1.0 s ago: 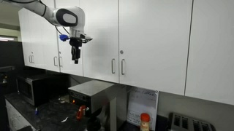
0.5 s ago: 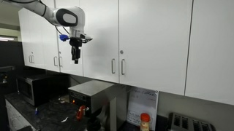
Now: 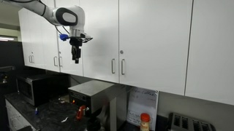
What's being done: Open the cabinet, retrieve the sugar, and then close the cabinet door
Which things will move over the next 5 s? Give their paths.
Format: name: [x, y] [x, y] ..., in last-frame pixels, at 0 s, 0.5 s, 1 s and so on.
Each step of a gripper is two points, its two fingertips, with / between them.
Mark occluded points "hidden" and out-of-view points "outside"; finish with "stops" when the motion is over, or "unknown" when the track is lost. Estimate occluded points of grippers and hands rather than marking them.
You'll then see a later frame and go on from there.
gripper: [78, 63]/[74, 60] [79, 59]/[74, 56] [83, 56]/[76, 53] [83, 56]/[76, 53] [89, 54]/[81, 50] [96, 51]/[87, 47] [101, 50]/[90, 45] [101, 50]/[90, 45] [101, 55]/[90, 49] [109, 68]/[96, 62] [121, 72]/[108, 68]

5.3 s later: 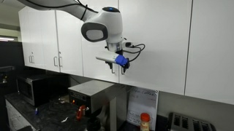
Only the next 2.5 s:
gripper: [124, 72]/[112, 69] [127, 70]/[115, 68] [128, 69]/[116, 68] [125, 70]/[119, 69] [123, 70]/[121, 70] [122, 70]/[121, 70]

